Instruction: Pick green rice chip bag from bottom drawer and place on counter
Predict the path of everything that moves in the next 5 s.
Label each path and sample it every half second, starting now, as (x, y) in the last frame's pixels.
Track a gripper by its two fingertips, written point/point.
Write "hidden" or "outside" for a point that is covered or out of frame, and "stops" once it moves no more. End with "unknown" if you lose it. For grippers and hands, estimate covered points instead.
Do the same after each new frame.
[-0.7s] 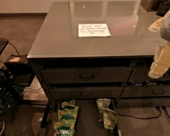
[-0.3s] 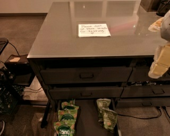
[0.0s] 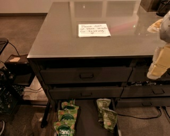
robot gripper: (148, 30)/(151, 78) (135, 48)/(136, 92) (126, 61)/(124, 102) (117, 71)/(113, 109) (111, 79)/(107, 115) (104, 85)/(103, 120) (94, 91)/(94, 123) (90, 97)/(90, 126) (84, 99)/(85, 129) (75, 103)/(76, 131) (65, 109)/(68, 135)

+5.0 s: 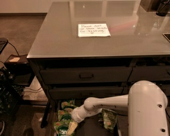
green rice chip bag: (65, 130) (65, 130) (65, 130) (65, 130) (65, 130) (65, 130) (65, 130) (65, 130) (66, 130) (67, 130) (68, 128)
robot gripper: (65, 109)/(68, 135) (65, 110)/(67, 135) (64, 111)/(66, 134) (63, 113)/(65, 133) (63, 116)/(63, 131) (64, 117)/(64, 131) (66, 119)/(65, 131) (67, 120)/(66, 131) (68, 122)/(67, 131) (70, 123)/(69, 129) (72, 120)/(71, 126)

